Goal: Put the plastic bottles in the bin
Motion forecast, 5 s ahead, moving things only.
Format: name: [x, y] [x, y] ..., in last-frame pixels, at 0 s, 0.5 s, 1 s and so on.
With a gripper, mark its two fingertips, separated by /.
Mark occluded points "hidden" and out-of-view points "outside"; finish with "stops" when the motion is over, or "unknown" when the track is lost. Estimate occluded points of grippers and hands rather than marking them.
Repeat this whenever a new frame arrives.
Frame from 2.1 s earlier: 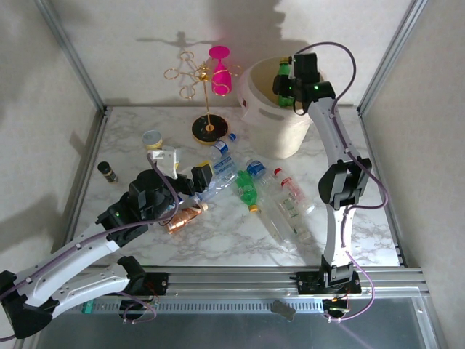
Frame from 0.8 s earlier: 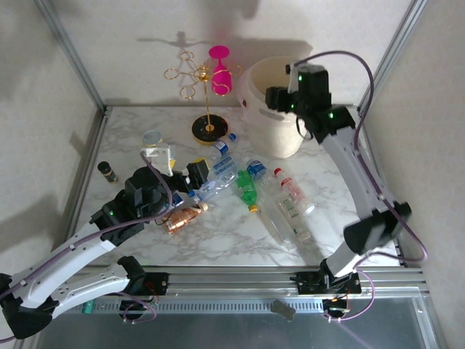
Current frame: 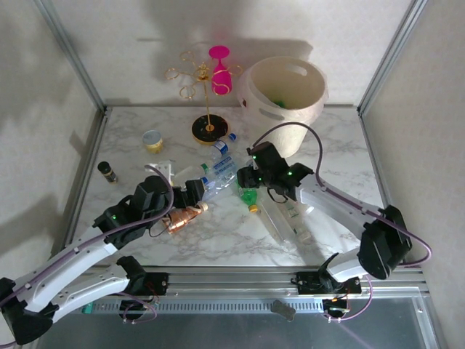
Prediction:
green bottle with yellow cap: [247, 190] [245, 190] [243, 188] [245, 187] [248, 178] [253, 157] [283, 87] [299, 65] [283, 87] hidden hidden
blue-label bottle with white cap: [263, 179] [263, 179] [261, 179] [260, 180] [258, 182] [255, 184] stops
robot's left gripper: [174, 191]/[196, 181] [168, 187]/[192, 179] [169, 187]/[193, 179] [169, 187]/[193, 180] [169, 181]/[192, 174] [184, 168]/[205, 161] [191, 157]/[207, 145] [188, 159]/[203, 145] [188, 159]/[203, 145] [188, 159]/[203, 145] [192, 162]/[209, 149]
robot's right gripper: [244, 174]/[258, 171] [239, 186]/[253, 183] [236, 181]/[252, 179] [240, 184]/[254, 182] [242, 175]/[256, 173] [246, 159]/[260, 155] [277, 85]/[294, 85] [294, 63]/[309, 66] [280, 89]/[294, 91] [277, 91]/[297, 94] [279, 74]/[301, 77]

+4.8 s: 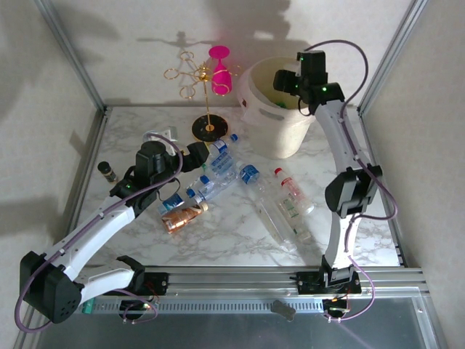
blue-label bottle with white cap: [255, 184] [255, 184] [255, 184] [255, 183] [254, 182] [252, 176] [250, 169] [253, 151] [280, 95] [290, 72] hidden
robot's left gripper: [188, 159]/[204, 145] [192, 167]/[209, 155] [181, 186]/[199, 175] [182, 204]/[199, 191] [183, 205]/[199, 192] [183, 205]/[199, 192] [182, 189]/[199, 176] [177, 170]/[194, 158] [179, 156]/[197, 145] [188, 154]/[207, 144] [192, 155]/[211, 145]
robot's right gripper: [282, 78]/[302, 82] [260, 109]/[282, 108] [253, 165]/[273, 159] [246, 179]/[265, 172] [248, 183]/[265, 178] [249, 181]/[262, 176] [246, 169]/[259, 165] [246, 157]/[260, 152] [273, 93]/[288, 93] [285, 67]/[299, 69] [278, 90]/[291, 92]

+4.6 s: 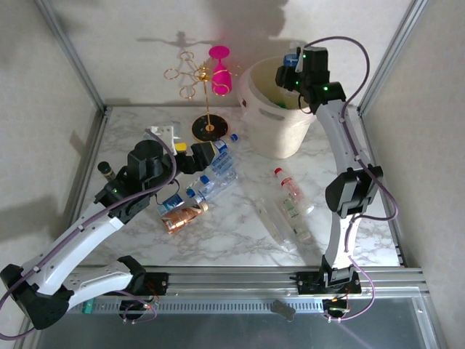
clear unlabelled bluish bottle: [217, 186] [217, 186] [217, 186] [217, 186] [217, 186] [217, 186] [217, 186] [217, 186] [217, 187] [219, 187] [224, 171]
brown coffee bottle: [183, 218] [183, 218] [183, 218] [183, 218] [183, 218] [183, 218] [183, 218] [184, 219] [186, 220] [188, 228] [188, 227]
robot's left gripper: [189, 154]/[208, 144] [193, 157]/[212, 146] [193, 158]/[212, 147] [190, 159]/[209, 148] [179, 164]/[198, 154] [186, 183]/[207, 177] [200, 190]/[222, 189] [204, 187]/[224, 187] [213, 188]/[229, 189] [218, 190]/[229, 191] [223, 176]/[233, 176]
robot's right gripper: [283, 72]/[297, 75] [276, 93]/[290, 95] [272, 96]/[291, 99] [275, 87]/[294, 90] [261, 105]/[281, 104] [252, 154]/[271, 149] [261, 157]/[280, 154] [266, 162]/[285, 158] [268, 164]/[288, 160] stops

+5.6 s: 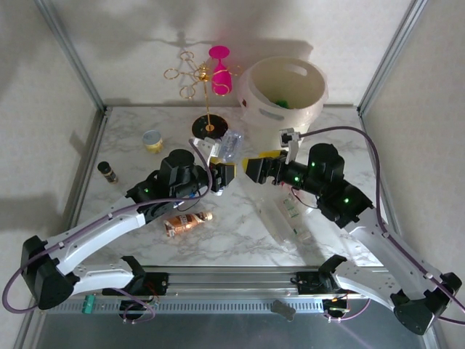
clear unlabelled bluish bottle: [227, 160] [233, 165] [234, 166] [246, 150] [275, 110] [296, 69] [293, 82] [284, 93] [278, 94] stops
robot's left gripper: [224, 167]/[234, 167] [232, 171]/[240, 173] [235, 174]/[243, 176] [230, 171]/[246, 175] [203, 157]/[221, 160] [200, 169]/[220, 172] [200, 170]/[220, 172] [200, 170]/[220, 172] [199, 170]/[220, 171] [195, 169]/[217, 169] [185, 197]/[209, 195]
robot's right gripper: [245, 159]/[261, 153] [233, 151]/[245, 148] [234, 149]/[241, 147] [241, 145]/[247, 144] [275, 96]/[284, 98] [306, 44]/[316, 49] [289, 67]/[300, 71] [278, 85]/[291, 88] [274, 81]/[295, 85] [270, 81]/[293, 82] [256, 129]/[279, 125]

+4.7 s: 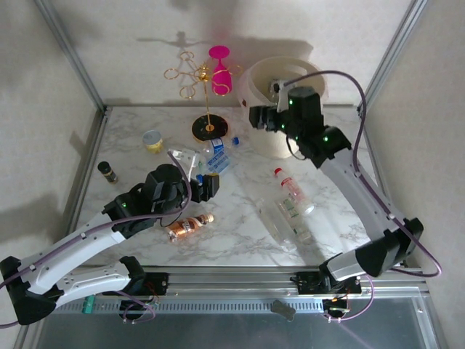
brown coffee bottle: [188, 227] [188, 227] [188, 227] [191, 229] [192, 229] [193, 228] [207, 197] [215, 184] [219, 183] [222, 181] [248, 139]
robot's left gripper: [192, 176]/[214, 175] [180, 205]/[206, 202] [173, 219]/[199, 218] [178, 226]/[202, 225] [185, 229]/[201, 228] [189, 227]/[203, 226] [209, 196]/[222, 195] [215, 178]/[225, 179] [221, 178]/[230, 180] [221, 178]/[231, 180] [194, 161]/[212, 161]
robot's right gripper: [257, 108]/[280, 105] [256, 137]/[279, 132] [255, 146]/[278, 141] [256, 149]/[278, 143] [257, 148]/[279, 143] [258, 151]/[280, 146] [259, 153]/[279, 149] [239, 156]/[251, 149] [227, 159]/[235, 154] [229, 155]/[233, 152] [247, 124]/[254, 123]

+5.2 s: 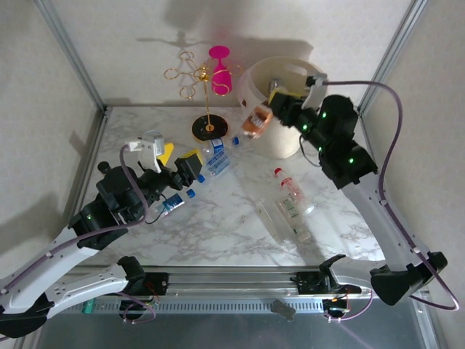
brown coffee bottle: [264, 113] [293, 64] [289, 76] [285, 89] [282, 94] [280, 98] stops
robot's left gripper: [176, 154]/[195, 151] [183, 170]/[204, 168] [186, 172]/[208, 169] [189, 173]/[211, 170] [187, 172]/[209, 169] [168, 176]/[187, 162] [150, 199]/[160, 174] [160, 221]/[160, 193] [166, 226]/[164, 199] [165, 218]/[161, 192] [165, 214]/[164, 196]
robot's right gripper: [276, 92]/[284, 93] [307, 42]/[316, 45] [297, 57]/[304, 60] [286, 77]/[293, 80] [287, 69]/[301, 76] [283, 76]/[302, 79] [277, 121]/[296, 121] [285, 128]/[303, 128] stops

